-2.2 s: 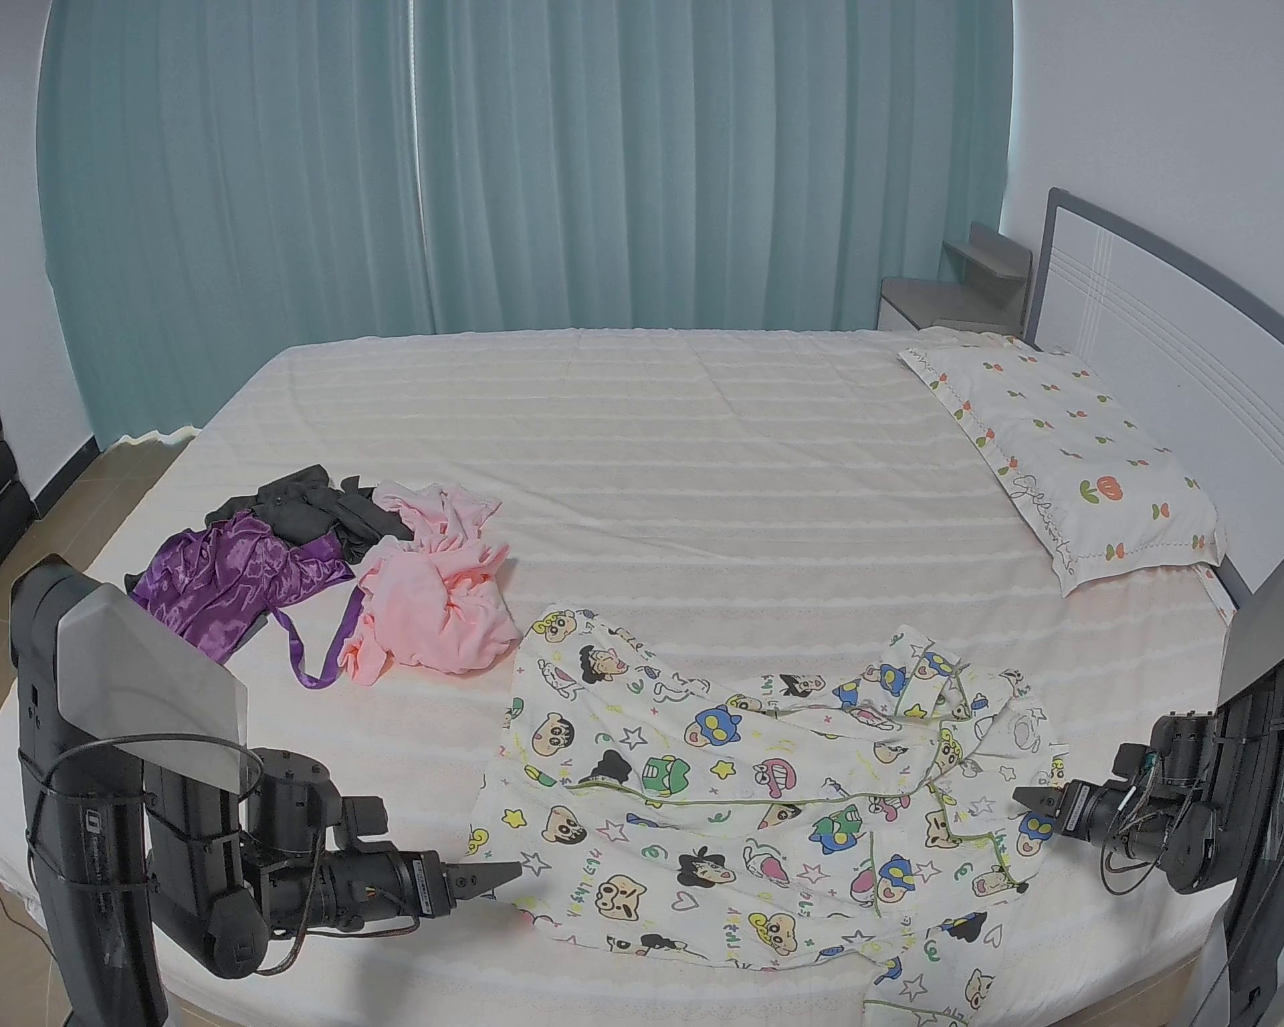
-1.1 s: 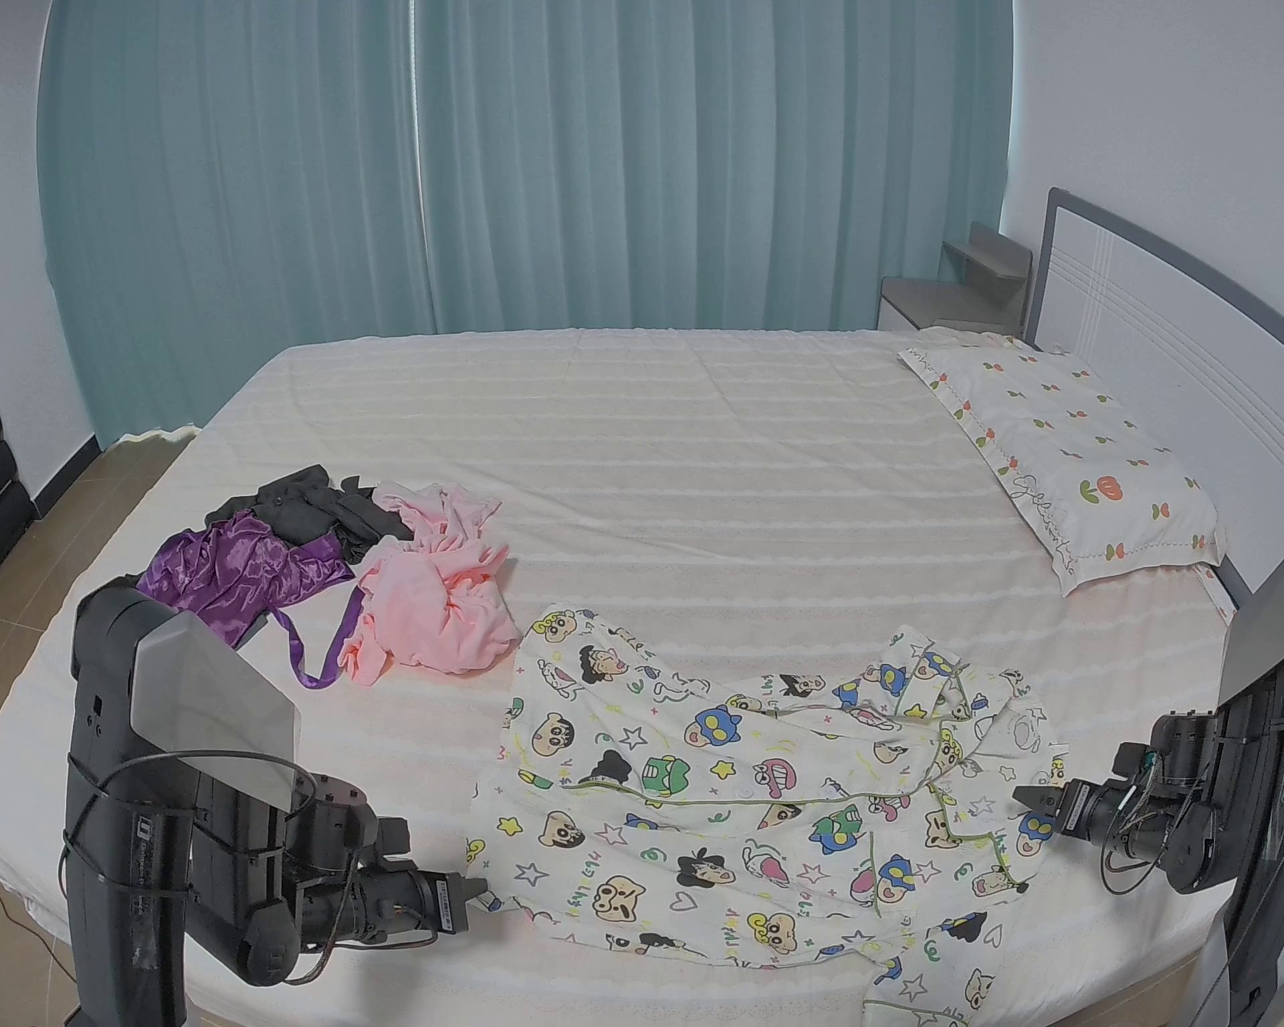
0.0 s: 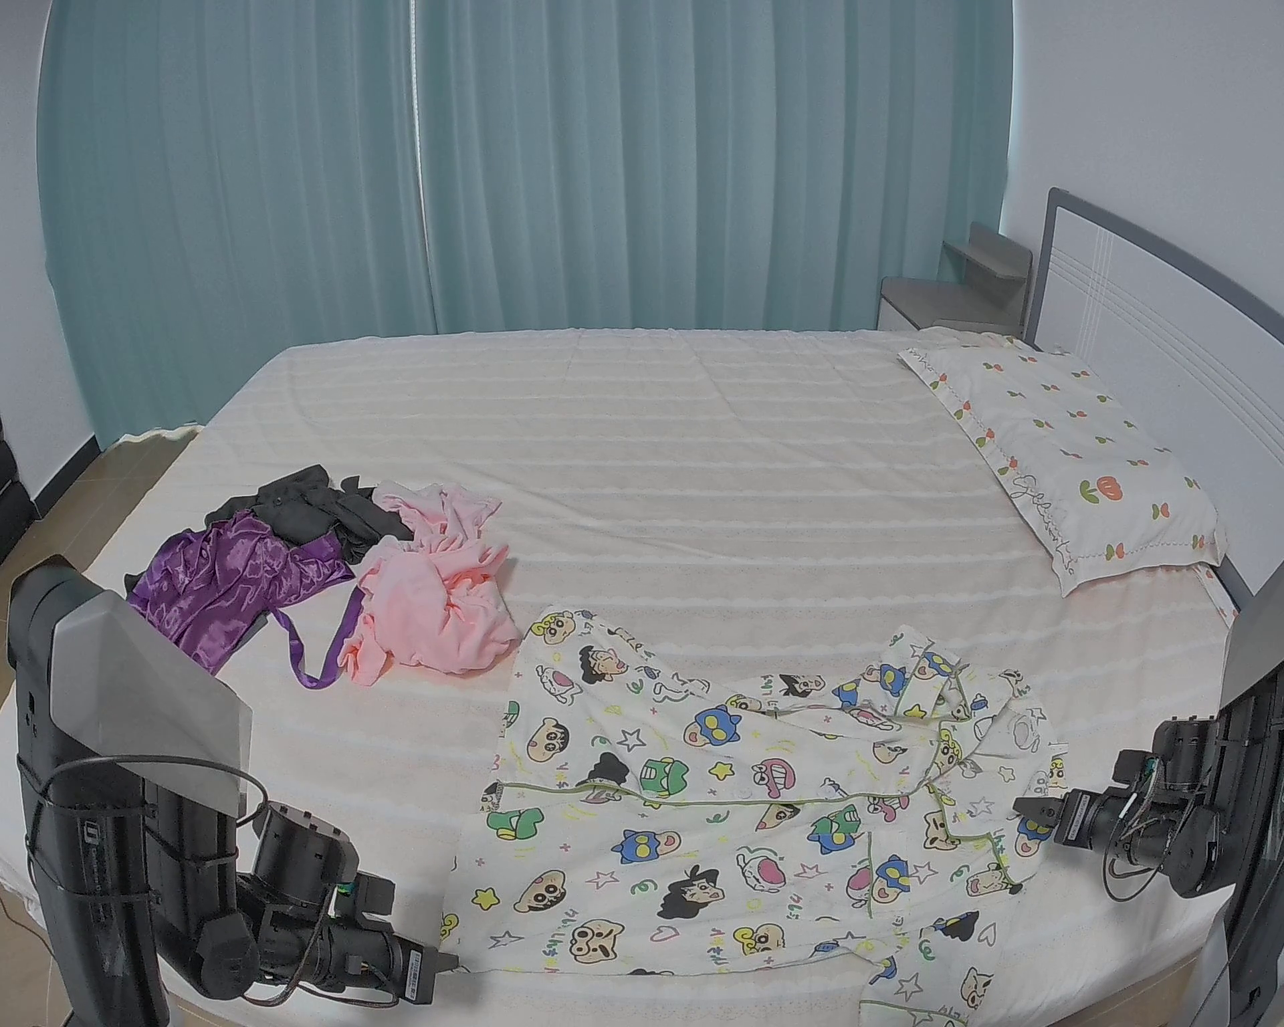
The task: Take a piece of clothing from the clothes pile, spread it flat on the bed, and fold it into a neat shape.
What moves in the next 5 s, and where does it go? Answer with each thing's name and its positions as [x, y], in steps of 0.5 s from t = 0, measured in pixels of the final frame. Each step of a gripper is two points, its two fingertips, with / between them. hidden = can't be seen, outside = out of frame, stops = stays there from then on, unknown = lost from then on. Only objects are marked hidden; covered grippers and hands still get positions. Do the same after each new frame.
white cartoon-print shirt: [758, 822] [758, 822] [758, 814] [754, 759] [748, 708] [748, 704] [748, 704] [750, 705] [750, 706] [750, 712] [748, 721]
robot's left gripper: [451, 962]/[455, 963] [419, 948]/[494, 975] [415, 927]/[496, 929] [415, 920]/[495, 918] [417, 889]/[496, 868] [429, 866]/[505, 833] [430, 861]/[506, 828] [427, 851]/[503, 816] [440, 825]/[515, 786] [487, 800]/[500, 795] [478, 816]/[482, 815]
robot's right gripper: [1019, 804]/[1076, 816] [1021, 806]/[1079, 818] [1029, 786]/[1088, 794] [1007, 841]/[1070, 845] [944, 845]/[1009, 853] [883, 880]/[955, 888] [883, 889]/[936, 893] [930, 901]/[934, 901] [955, 890]/[959, 889] [959, 892]/[963, 892] [972, 906]/[976, 905]

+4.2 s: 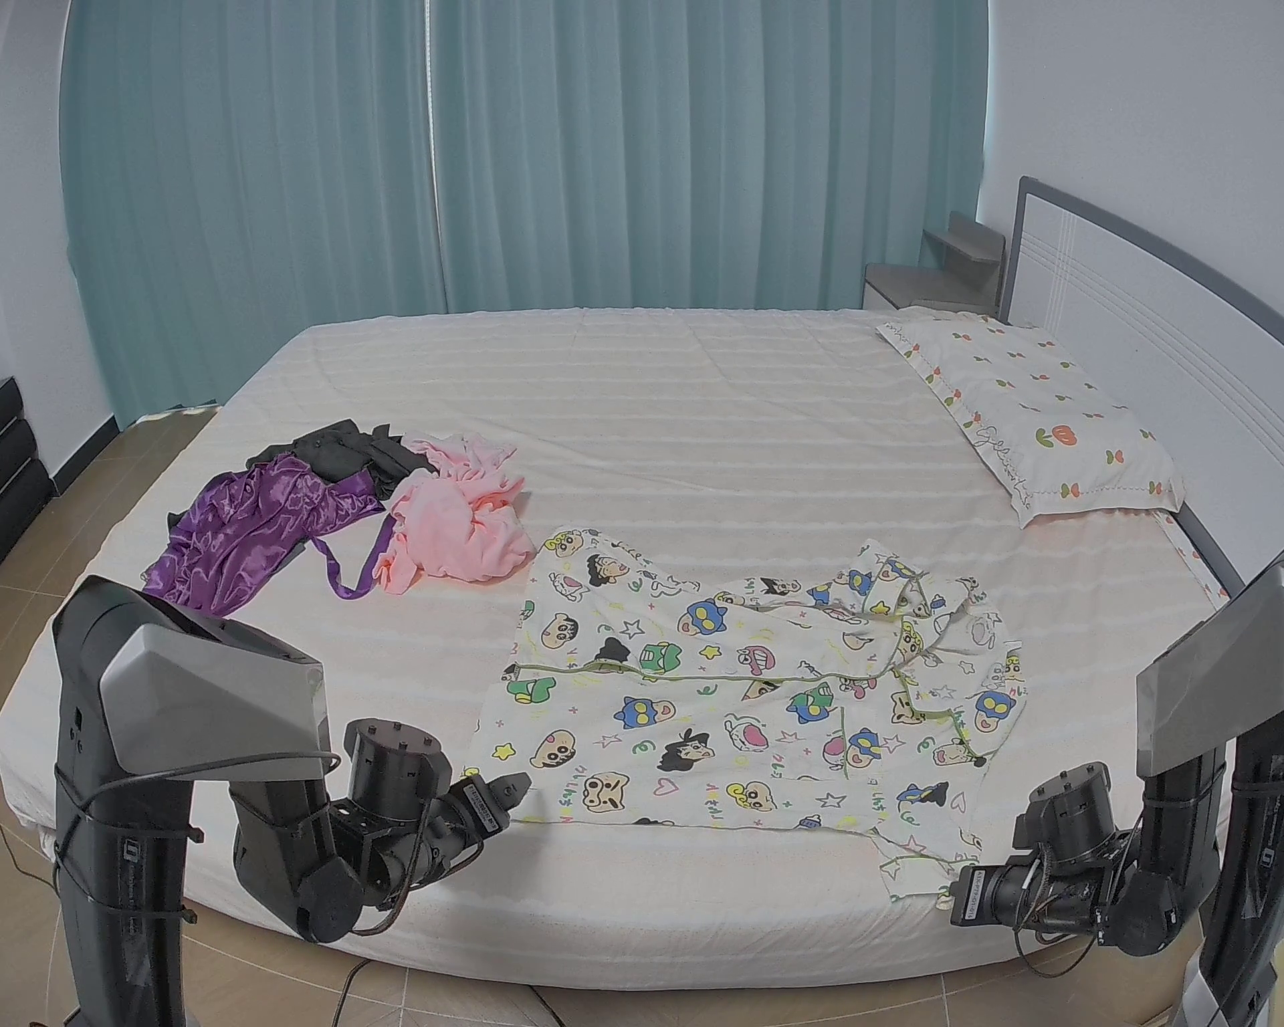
white cartoon-print shirt: [750, 706] [749, 715] [748, 725] [746, 734] [743, 746] [742, 748] [744, 773] [726, 796] [696, 804] [684, 828] [682, 858]
robot's left gripper: [449, 815]/[524, 777] [489, 805]/[492, 804] [470, 834]/[474, 833] [455, 878]/[460, 878] [439, 896]/[465, 892] [408, 856]/[497, 834] [414, 799]/[486, 746] [427, 802]/[499, 747] stops
robot's right gripper: [956, 887]/[960, 887] [962, 897]/[967, 897] [986, 913]/[990, 912] [1000, 934]/[1004, 933] [993, 946]/[1006, 942] [965, 928]/[1046, 902] [971, 902]/[1052, 879] [970, 900]/[1051, 877] [966, 873]/[1046, 858] [928, 761]/[999, 776] [836, 696]/[904, 729]

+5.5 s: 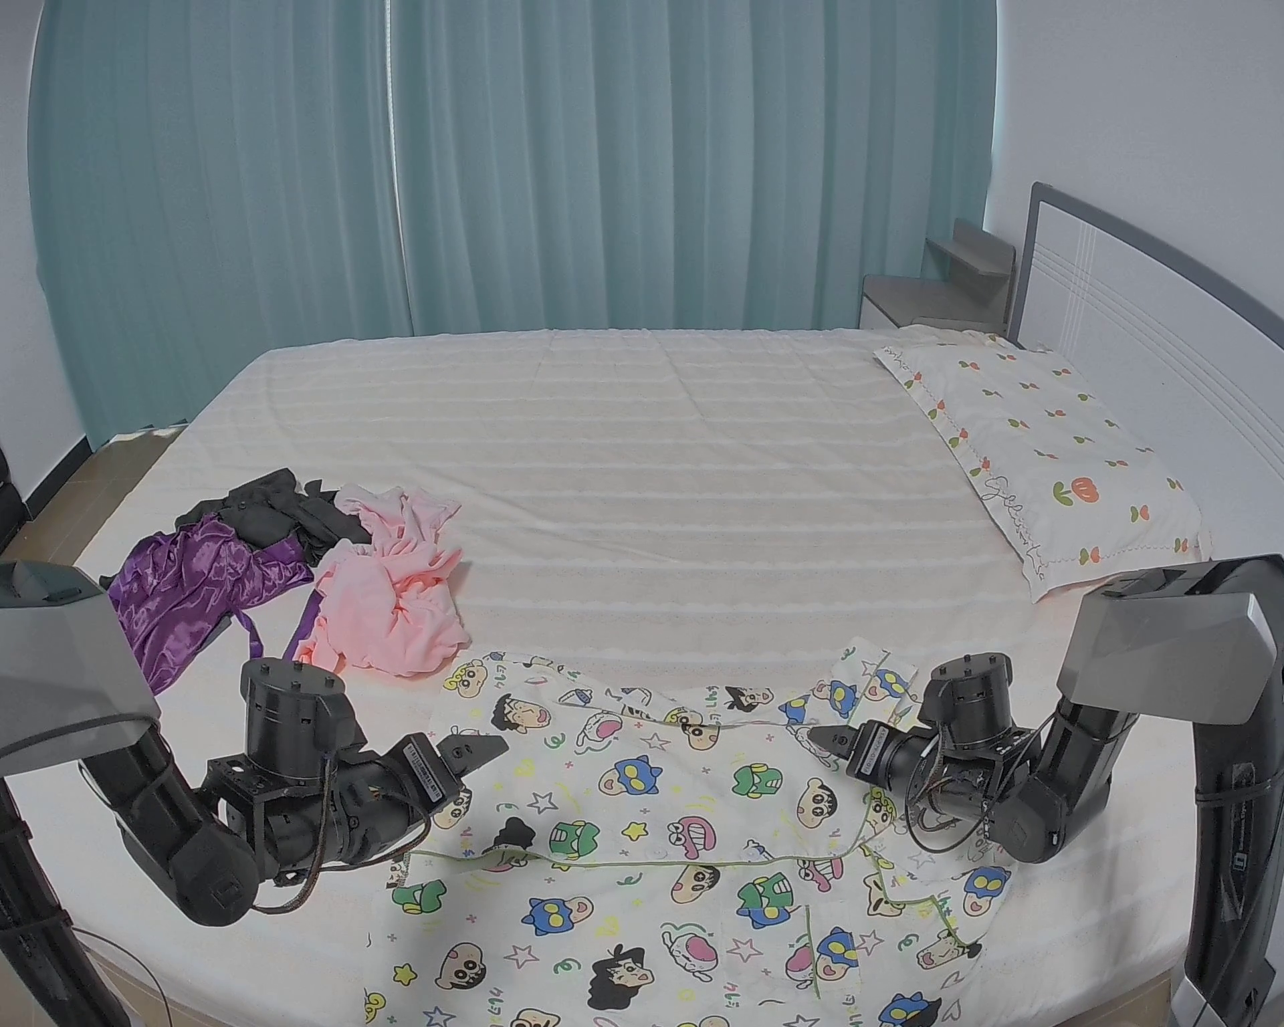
robot's left gripper: [430, 801]/[501, 748] [432, 807]/[503, 754] [433, 811]/[504, 758] [431, 813]/[502, 761] [432, 817]/[503, 765] [433, 812]/[503, 760] [429, 807]/[497, 753] [421, 764]/[485, 703] [424, 703]/[487, 641] [430, 722]/[501, 680] [419, 688]/[490, 660]
robot's right gripper: [815, 733]/[883, 763] [785, 658]/[849, 692] [802, 555]/[857, 597] [833, 593]/[891, 629] [839, 630]/[880, 652] [909, 624]/[912, 626] [926, 620]/[929, 622] [912, 605]/[970, 646] [957, 597]/[1012, 646] [950, 637]/[1006, 683] [939, 652]/[996, 696]

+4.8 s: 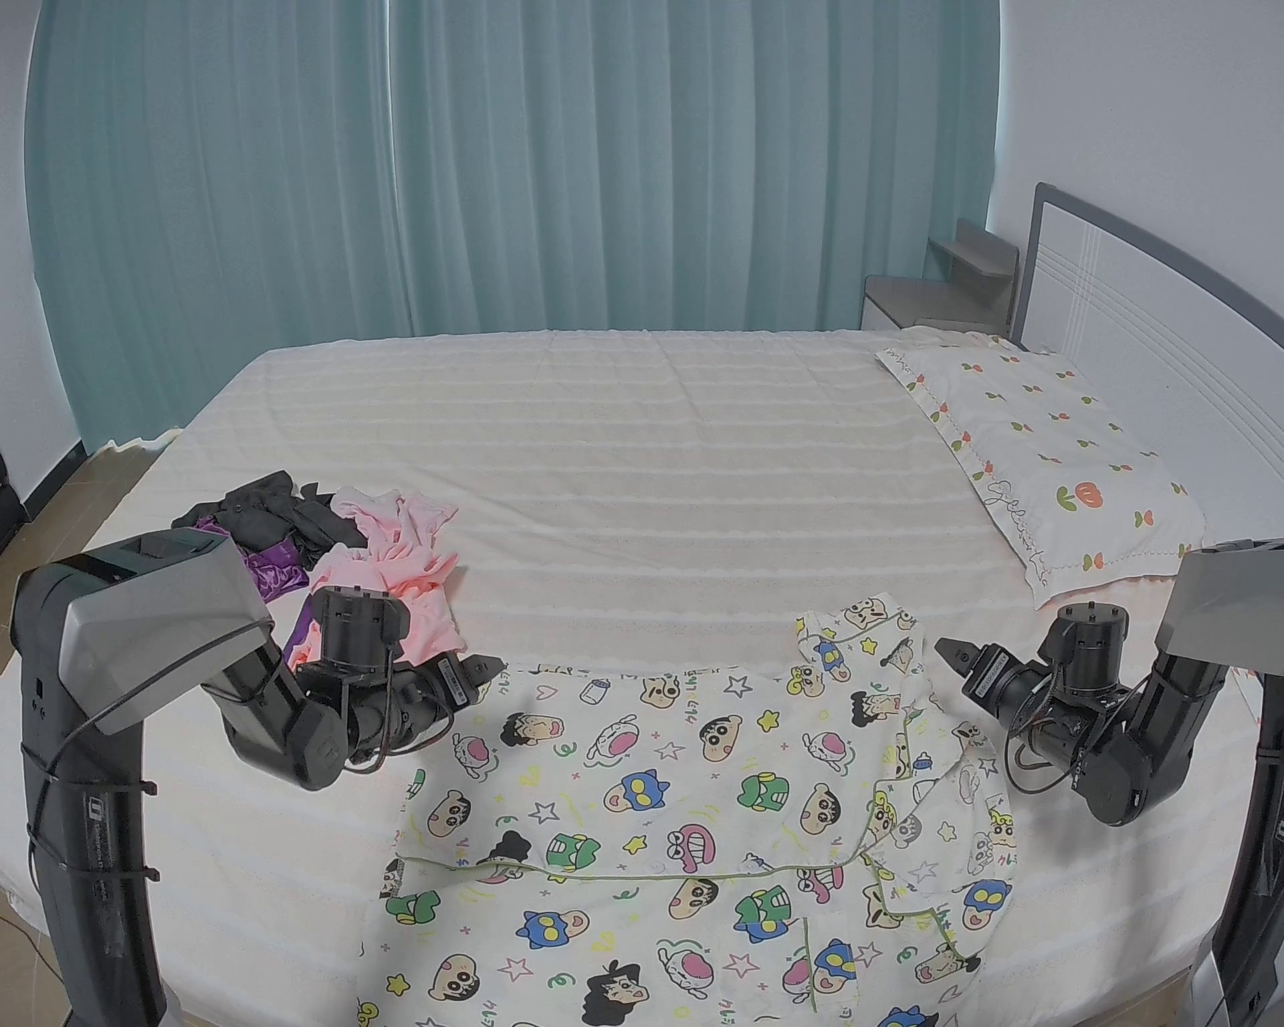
white cartoon-print shirt: [688, 875] [688, 872] [688, 869] [687, 869] [686, 869] [686, 857] [686, 786] [685, 714] [682, 686] stops
robot's left gripper: [424, 694]/[495, 659] [424, 693]/[493, 668] [459, 684]/[463, 683] [430, 659]/[433, 657] [418, 676]/[422, 674] [399, 763]/[403, 761] [388, 806]/[392, 804] [392, 827]/[395, 824] [368, 845]/[442, 814] [393, 845]/[470, 828] [393, 845]/[470, 827]
robot's right gripper: [941, 647]/[998, 692] [935, 662]/[992, 706] [932, 668]/[990, 711] [931, 671]/[988, 714] [933, 674]/[992, 716] [943, 723]/[1007, 758] [932, 768]/[1000, 792] [908, 812]/[982, 829] [885, 853]/[966, 860] [861, 894]/[947, 890] [854, 909]/[941, 902]

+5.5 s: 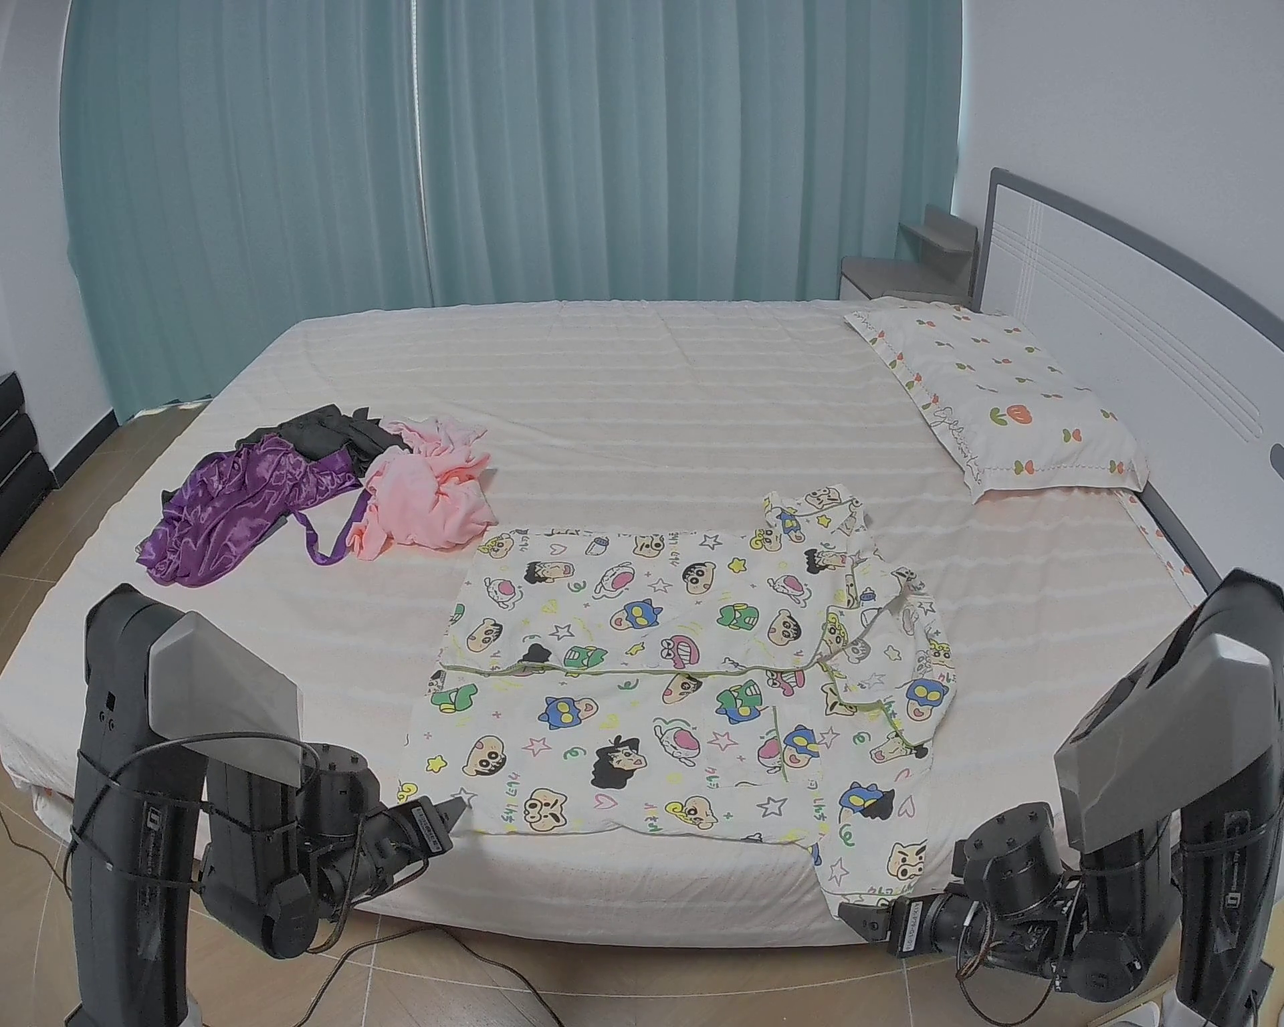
white cartoon-print shirt: [682, 682] [684, 682] [687, 680] [688, 677] [689, 675] [690, 675] [690, 682] [690, 701] [690, 725] stops
robot's left gripper: [418, 816]/[450, 805] [427, 783]/[430, 782] [423, 764]/[427, 762] [418, 751]/[421, 749] [414, 738]/[417, 736] [411, 739]/[415, 737] [409, 772]/[413, 770] [409, 807]/[412, 805] [395, 850]/[399, 849] [401, 870]/[406, 870] [404, 849]/[408, 849]
robot's right gripper: [849, 906]/[935, 893] [859, 918]/[943, 900] [842, 904]/[923, 886] [840, 904]/[922, 884] [834, 895]/[913, 874] [881, 880]/[886, 879] [897, 883]/[901, 882] [907, 929]/[911, 928] [917, 956]/[922, 954] [924, 972]/[928, 969] [929, 932]/[934, 930]

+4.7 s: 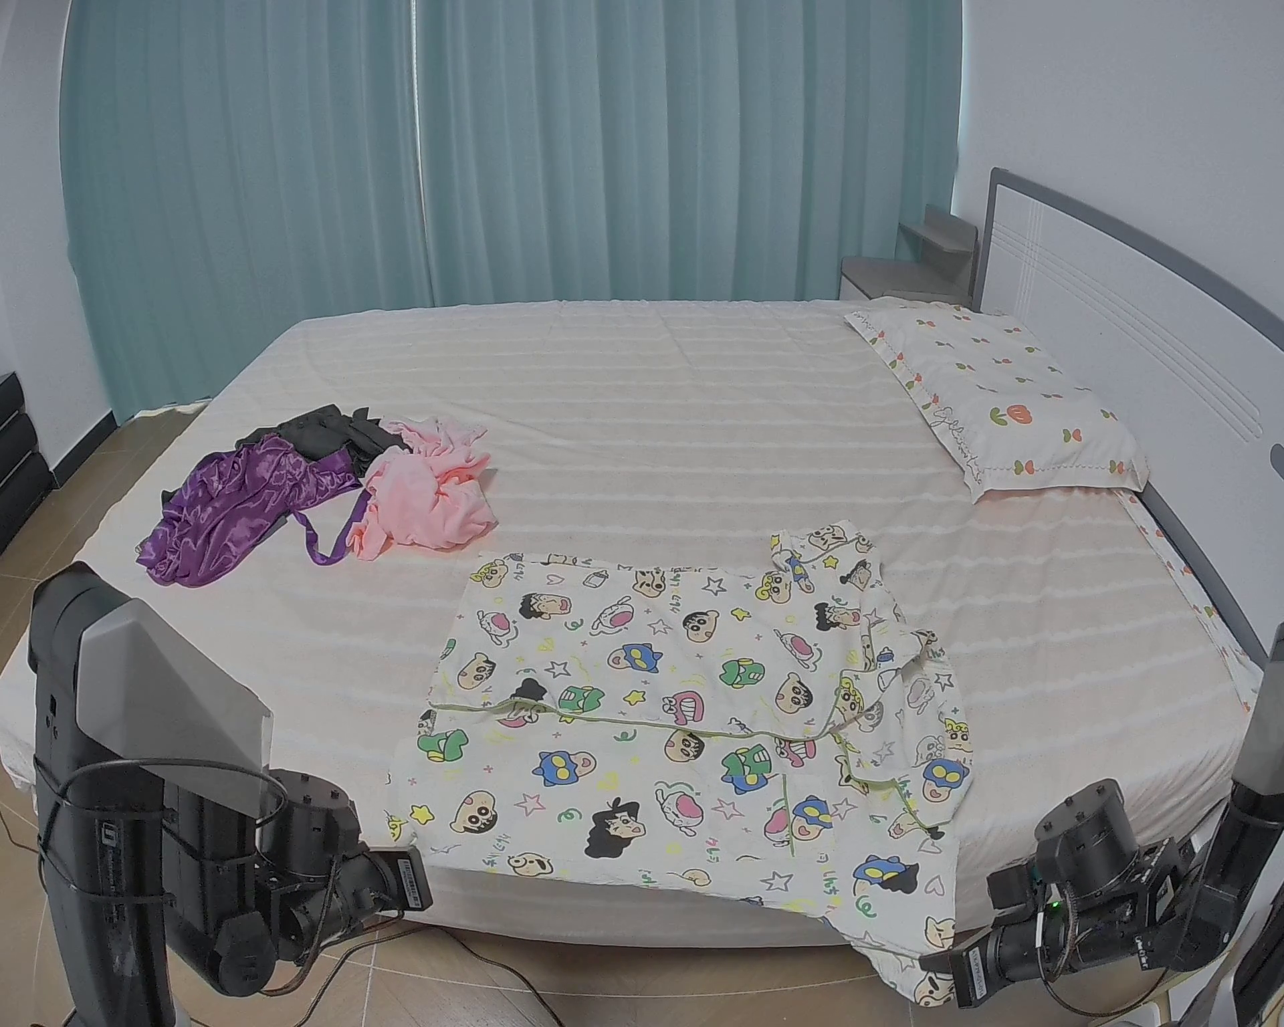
white cartoon-print shirt: [694, 738] [697, 729] [700, 720] [700, 709] [699, 697] [697, 687] stops
robot's left gripper: [407, 847]/[411, 847] [403, 842]/[408, 841] [403, 822]/[408, 821] [408, 779]/[412, 778] [412, 725]/[416, 723] [420, 698]/[424, 696] [440, 681]/[443, 679] [450, 680]/[453, 678] [421, 702]/[483, 642] [391, 688]/[443, 612] [386, 691]/[423, 602]
robot's right gripper: [924, 954]/[928, 952] [932, 913]/[936, 911] [938, 895]/[942, 893] [939, 865]/[943, 863] [934, 783]/[939, 783] [923, 716]/[927, 716] [905, 681]/[908, 681] [904, 665]/[907, 665] [879, 652]/[943, 666] [933, 627]/[983, 671] [899, 645]/[943, 703]

